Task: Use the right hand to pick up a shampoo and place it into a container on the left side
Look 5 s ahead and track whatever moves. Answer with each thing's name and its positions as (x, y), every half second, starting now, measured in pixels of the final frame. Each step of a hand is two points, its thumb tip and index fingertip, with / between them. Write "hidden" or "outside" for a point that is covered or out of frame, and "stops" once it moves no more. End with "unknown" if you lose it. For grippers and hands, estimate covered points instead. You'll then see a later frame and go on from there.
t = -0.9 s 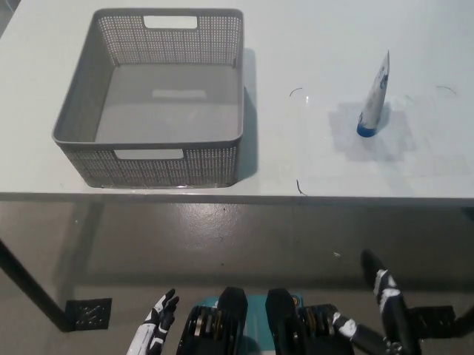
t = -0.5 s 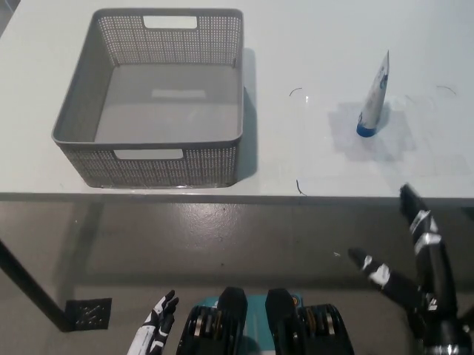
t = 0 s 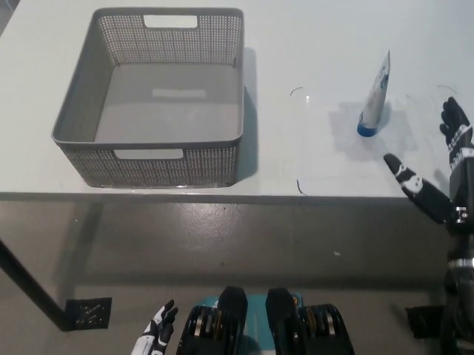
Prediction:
white shampoo tube with blue cap: (375, 101) (375, 101) (375, 101) (375, 101) (376, 100) (378, 101) (389, 113) (391, 104) (361, 61) (272, 57) (209, 78)
left robot hand: (153, 321)/(173, 300) (152, 342)/(173, 321) (153, 346)/(174, 326) (155, 347)/(175, 327) (156, 347)/(176, 327) (156, 345)/(176, 325) (155, 339)/(175, 319) (154, 339)/(175, 319) (154, 340)/(175, 320) (155, 347)/(176, 327) (156, 351)/(177, 332)
right robot hand: (385, 156)/(451, 98) (380, 131)/(433, 89) (368, 114)/(417, 80) (361, 109)/(407, 81) (354, 91)/(397, 69) (354, 77)/(390, 55) (368, 98)/(366, 75) (371, 85)/(369, 61) (344, 36)/(343, 10) (251, 29)/(241, 10) (184, 46)/(174, 18)

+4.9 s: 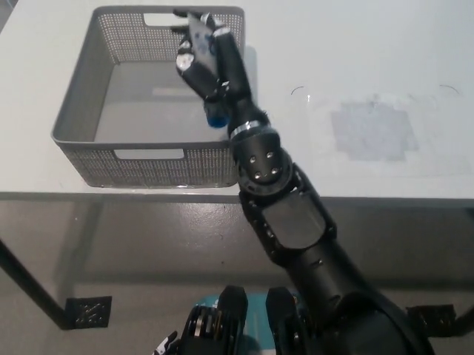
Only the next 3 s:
white shampoo tube with blue cap: (209, 71) (209, 105) (216, 120) (220, 123) stops
left robot hand: (156, 351)/(176, 332) (156, 352)/(177, 333) (156, 353)/(177, 334) (157, 353)/(177, 334) (156, 353)/(177, 335) (154, 353)/(175, 334) (154, 342)/(175, 322)
right robot hand: (184, 41)/(173, 12) (186, 66)/(177, 43) (172, 84)/(197, 39) (178, 60)/(228, 13) (265, 104)/(324, 44) (373, 218)/(433, 143) (375, 292)/(419, 243)

